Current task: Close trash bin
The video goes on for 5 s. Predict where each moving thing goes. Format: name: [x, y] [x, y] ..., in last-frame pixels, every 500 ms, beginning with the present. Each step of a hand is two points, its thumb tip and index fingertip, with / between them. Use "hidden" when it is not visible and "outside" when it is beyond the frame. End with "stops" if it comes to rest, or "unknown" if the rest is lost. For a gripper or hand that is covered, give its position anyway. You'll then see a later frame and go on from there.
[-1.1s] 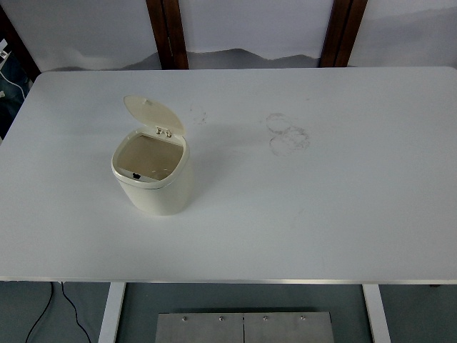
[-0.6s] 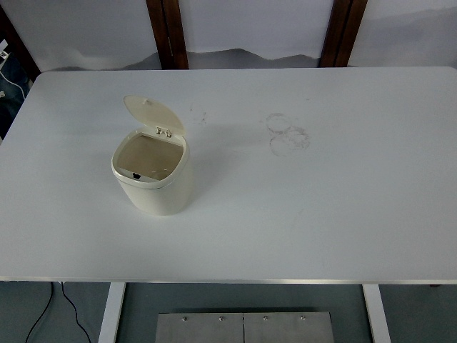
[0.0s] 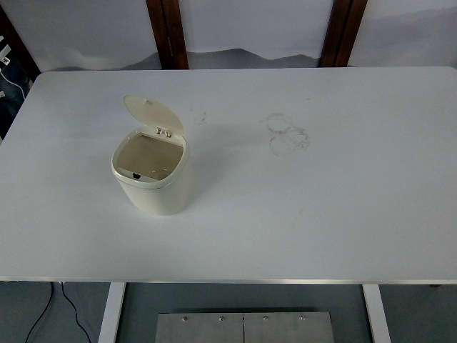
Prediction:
cream trash bin lid: [154, 115] [154, 115] [154, 115] [154, 115] [154, 115] [154, 115] [154, 115] [154, 116] [150, 124] [149, 135] [148, 148]
black and white robot hand: outside outside [14, 7]/[25, 0] [65, 13]/[62, 0] [104, 25]/[95, 0] [125, 53]/[125, 17] [151, 92]/[162, 46] [154, 113]/[173, 62] [144, 142]/[173, 93] [136, 158]/[167, 112] [132, 181]/[164, 138]

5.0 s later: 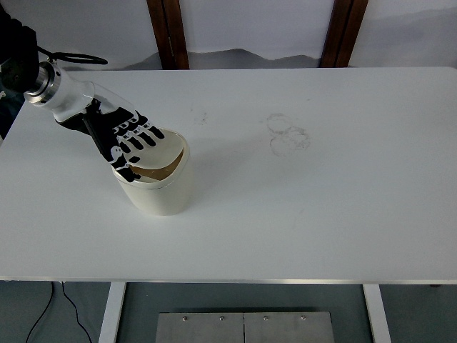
black and white robot hand: [132, 181]/[164, 138] [136, 184]/[168, 141] [137, 189]/[170, 146] [132, 195]/[164, 153] [130, 198]/[161, 156] [127, 192]/[158, 150] [141, 140]/[168, 95] [164, 85]/[186, 37] outside outside [4, 0]/[18, 0]

